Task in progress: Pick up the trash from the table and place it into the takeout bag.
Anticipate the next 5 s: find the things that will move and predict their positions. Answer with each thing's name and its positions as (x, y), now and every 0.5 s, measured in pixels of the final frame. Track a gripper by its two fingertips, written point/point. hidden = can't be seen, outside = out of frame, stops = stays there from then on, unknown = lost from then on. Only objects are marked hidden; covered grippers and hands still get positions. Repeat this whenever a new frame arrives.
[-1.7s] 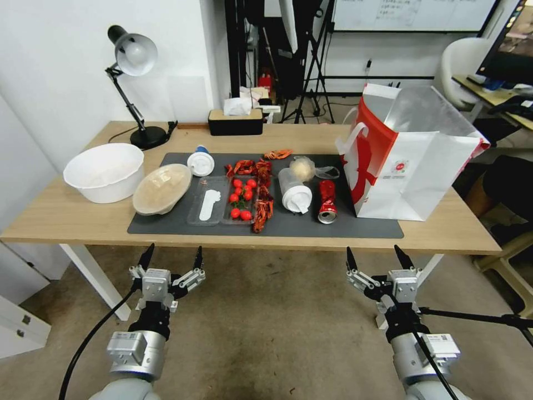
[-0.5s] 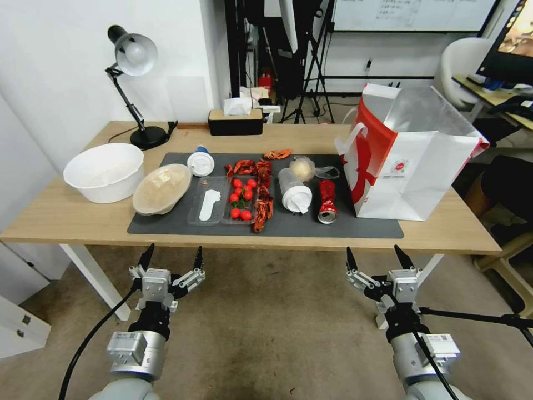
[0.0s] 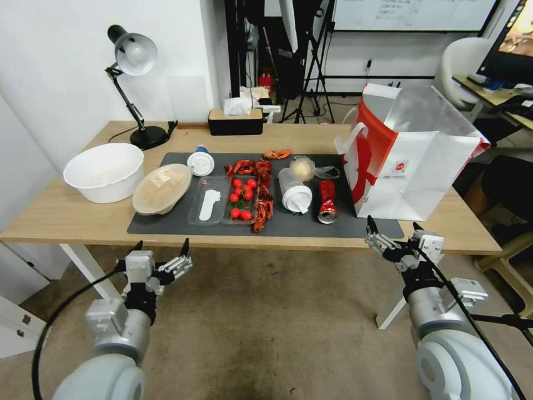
crushed red soda can: (327, 202) (327, 202) (327, 202) (327, 202) (328, 199) (325, 173) (320, 139) hidden hidden hidden hidden
robot's right gripper: (414, 222)/(370, 216) (406, 216)/(365, 209) (370, 211)/(333, 206) (344, 214)/(312, 211) (336, 211)/(318, 209) (335, 192)/(316, 191) (344, 134)/(324, 135) (406, 89)/(384, 85) (452, 105)/(421, 94) (452, 84)/(413, 67) (383, 152)/(338, 163)

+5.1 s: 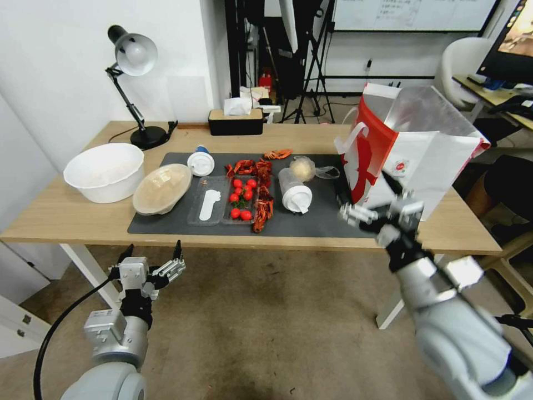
clear plastic cup with white lid: (294, 190) (294, 190) (294, 190) (294, 190) (294, 190) (294, 190) (294, 190) (292, 189) (340, 158) (387, 128) (434, 97)
robot's right gripper: (383, 166)/(337, 176) (382, 226)/(338, 231) (376, 253)/(334, 255) (366, 220)/(326, 220) (327, 192)/(293, 192) (314, 186)/(282, 187) (309, 191)/(281, 191) (305, 190)/(283, 190) (331, 124)/(306, 123) (450, 67)/(417, 61) (457, 101)/(418, 94)

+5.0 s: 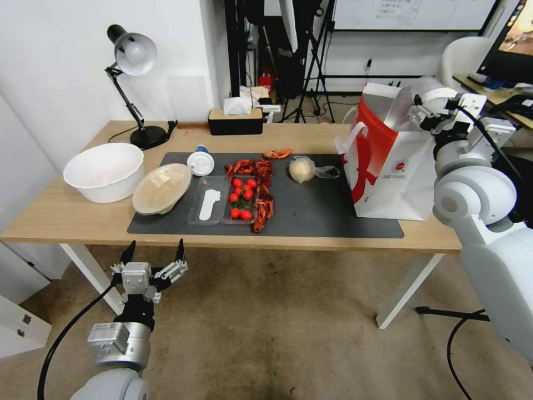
robot's right gripper: (457, 101)/(418, 94) (459, 81)/(415, 71) (386, 100)/(349, 104) (367, 181)/(328, 191) (374, 246)/(334, 250) (374, 255)/(334, 258) (366, 226)/(328, 226) (335, 188)/(302, 186) (324, 163)/(293, 162) (319, 166)/(289, 165) (318, 165)/(292, 164)

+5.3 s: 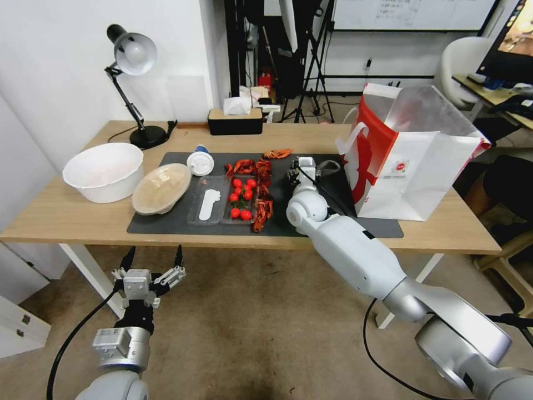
bun in clear plastic bag: (307, 168) (304, 165) (293, 141) (298, 104) (354, 97) (410, 89) hidden hidden hidden hidden hidden
robot's left gripper: (137, 247)/(180, 246) (138, 248)/(181, 247) (137, 248)/(181, 247) (137, 248)/(181, 247) (142, 247)/(185, 247) (143, 247)/(187, 248) stops
robot's right gripper: (313, 166)/(295, 165) (306, 166)/(304, 166) (296, 157)/(294, 157) (302, 73)/(300, 73) (401, 67)/(399, 66) (414, 86)/(406, 85) (441, 93)/(404, 90) (414, 47)/(373, 40) (366, 131)/(324, 146) (379, 212)/(335, 220) (383, 230)/(339, 235)

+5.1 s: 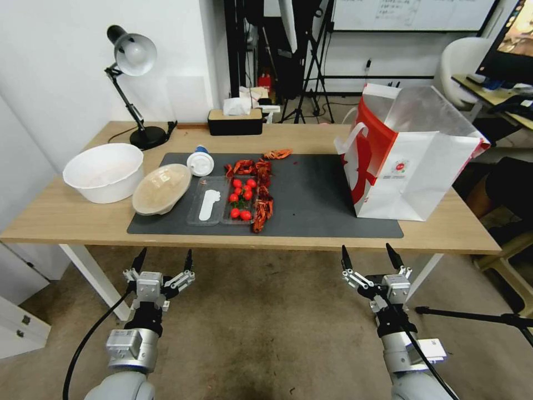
beige oval takeout bowl: (162, 189) (162, 189) (162, 189) (162, 189) (162, 189) (164, 185) (167, 177) (171, 170) (201, 138) (249, 104) (308, 87)
robot's left gripper: (148, 248)/(190, 250) (148, 249)/(190, 251) (139, 223)/(181, 233) (135, 199)/(170, 217) (136, 196)/(164, 215) (143, 200)/(159, 213) (149, 208)/(152, 212) (160, 200)/(160, 200) (176, 159)/(176, 159) (231, 121)/(231, 121) (273, 105)/(273, 105)
robot's right gripper: (384, 235)/(340, 239) (388, 245)/(346, 246) (389, 245)/(347, 245) (387, 243)/(345, 243) (385, 243)/(343, 243) (382, 241)/(341, 242) (378, 240)/(338, 241) (377, 238)/(337, 239) (373, 233)/(333, 234) (375, 225)/(334, 228) (377, 223)/(337, 226)

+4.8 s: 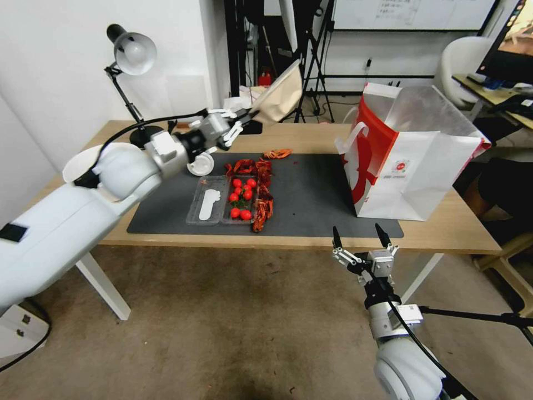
beige oval takeout bowl: (278, 95) (354, 75) (402, 69) (430, 88) hidden hidden hidden hidden hidden hidden hidden
robot's left gripper: (260, 109)/(260, 110) (327, 90)/(327, 90) (381, 81)/(381, 81) (404, 98)/(404, 98) (408, 90)/(416, 107) (349, 62)/(376, 92) (261, 95)/(292, 118) (200, 124)/(235, 145) (144, 173)/(185, 182) (125, 217)/(168, 219) (125, 237)/(167, 237)
robot's right gripper: (376, 224)/(336, 227) (379, 221)/(338, 224) (383, 219)/(342, 222) (384, 219)/(343, 221) (386, 219)/(345, 221) (386, 218)/(345, 220) (382, 217)/(342, 219) (381, 219)/(341, 221) (379, 221)/(339, 223) stops

